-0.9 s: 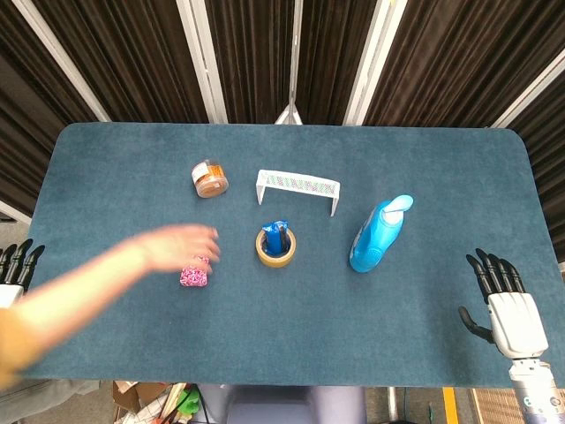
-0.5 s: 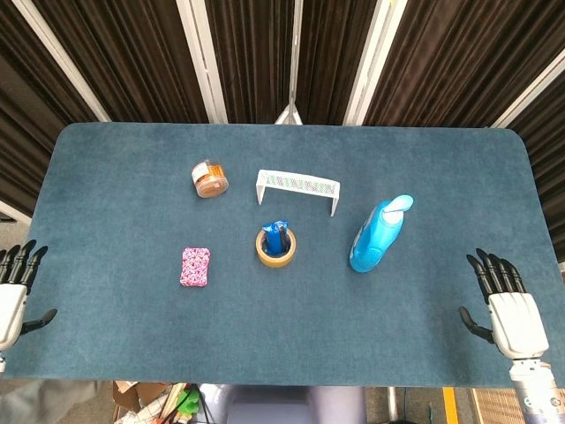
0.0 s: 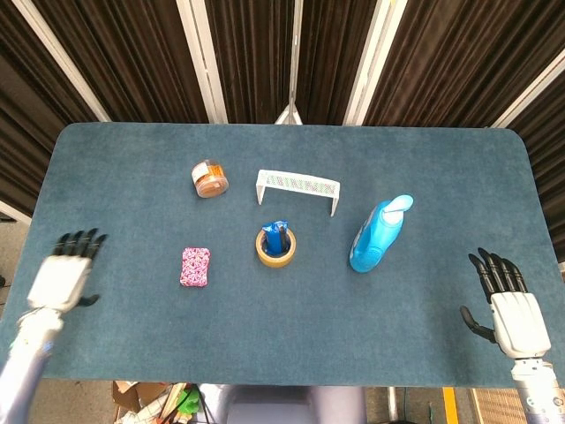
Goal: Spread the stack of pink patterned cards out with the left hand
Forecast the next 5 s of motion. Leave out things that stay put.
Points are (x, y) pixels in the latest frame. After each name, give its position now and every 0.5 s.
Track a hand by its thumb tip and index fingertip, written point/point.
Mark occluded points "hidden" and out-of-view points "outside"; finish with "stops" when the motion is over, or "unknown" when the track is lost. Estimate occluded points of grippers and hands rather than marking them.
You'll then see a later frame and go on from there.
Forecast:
pink patterned cards: (195, 267) (195, 267) (196, 268) (200, 266) (170, 259) (150, 270) stops
left robot hand: (99, 296)/(107, 235) (162, 293)/(177, 238) (179, 291)/(194, 244) (190, 287)/(204, 242) (162, 281)/(175, 235) (142, 291)/(154, 246) (141, 294)/(154, 240) (169, 288)/(182, 233) (191, 287)/(204, 234) (200, 284)/(212, 240) (199, 284)/(212, 239)

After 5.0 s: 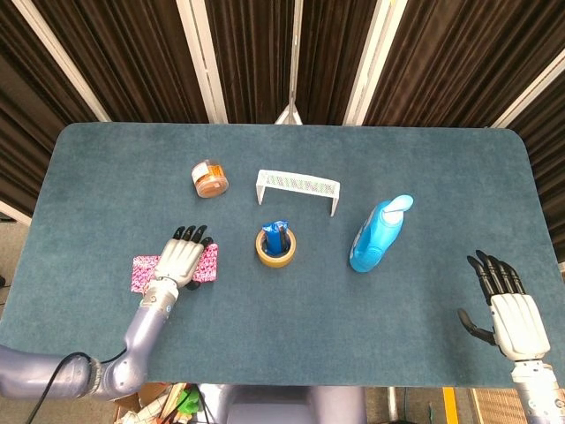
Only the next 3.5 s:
pink patterned cards: (205, 263) (225, 289) (241, 292) stops
left robot hand: (199, 284)/(212, 239) (214, 310)/(236, 266) (229, 311)/(256, 271) (236, 314)/(267, 268) (204, 301)/(233, 260) (184, 314)/(215, 280) (174, 314)/(203, 283) (163, 305)/(190, 273)

